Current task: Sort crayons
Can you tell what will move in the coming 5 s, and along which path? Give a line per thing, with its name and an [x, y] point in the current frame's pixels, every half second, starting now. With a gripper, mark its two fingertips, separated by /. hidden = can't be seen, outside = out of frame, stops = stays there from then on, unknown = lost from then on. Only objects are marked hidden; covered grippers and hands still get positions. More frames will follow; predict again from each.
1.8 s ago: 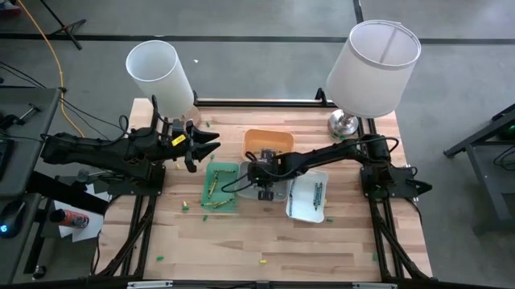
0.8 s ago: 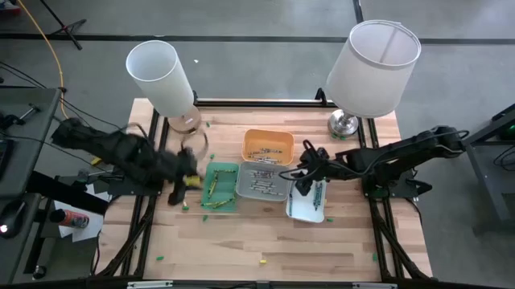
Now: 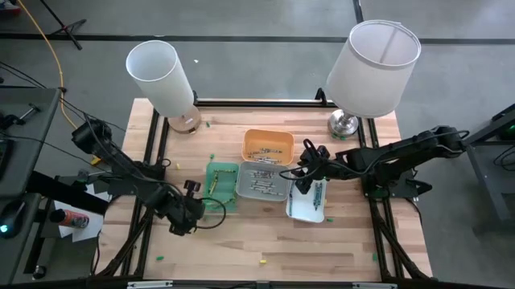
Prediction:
robot's left gripper: [197, 209]/[197, 209] [203, 204]/[203, 204] [208, 193]/[208, 193] [195, 211]/[195, 211] [201, 204]/[201, 204] [209, 197]/[209, 197] [202, 172]/[202, 172] [194, 156]/[194, 156] [182, 150]/[182, 150] [183, 144]/[183, 144] [182, 137]/[182, 137]
robot's right gripper: [292, 172]/[298, 164] [292, 172]/[298, 164] [292, 172]/[298, 164] [292, 172]/[298, 165] [292, 172]/[297, 165] [292, 172]/[298, 165] [289, 167]/[295, 160] [288, 167]/[294, 161] [288, 170]/[294, 165] [298, 166]/[303, 159] [319, 192]/[320, 187]

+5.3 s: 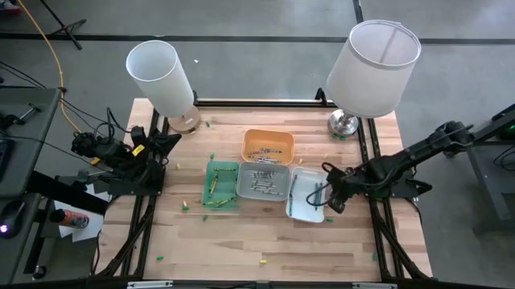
robot's left gripper: [182, 135]/[182, 135] [182, 136]/[182, 136] [182, 136]/[182, 136] [197, 153]/[197, 153] [202, 159]/[202, 159] [208, 150]/[208, 150] [190, 143]/[190, 143] [195, 150]/[195, 150] [191, 152]/[191, 152] [200, 160]/[200, 160] [202, 161]/[202, 161]
robot's right gripper: [331, 196]/[331, 196] [325, 183]/[325, 183] [325, 175]/[325, 175] [328, 165]/[328, 165] [321, 157]/[321, 157] [314, 156]/[314, 156] [312, 156]/[312, 156] [312, 158]/[312, 158] [312, 158]/[312, 158] [312, 159]/[312, 159] [314, 164]/[314, 164]

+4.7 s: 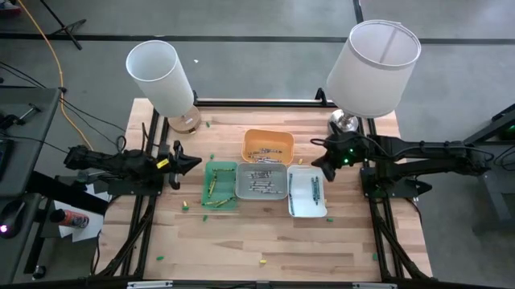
robot's right gripper: [312, 163]/[312, 163] [321, 158]/[321, 158] [328, 161]/[328, 161] [323, 159]/[323, 159] stops

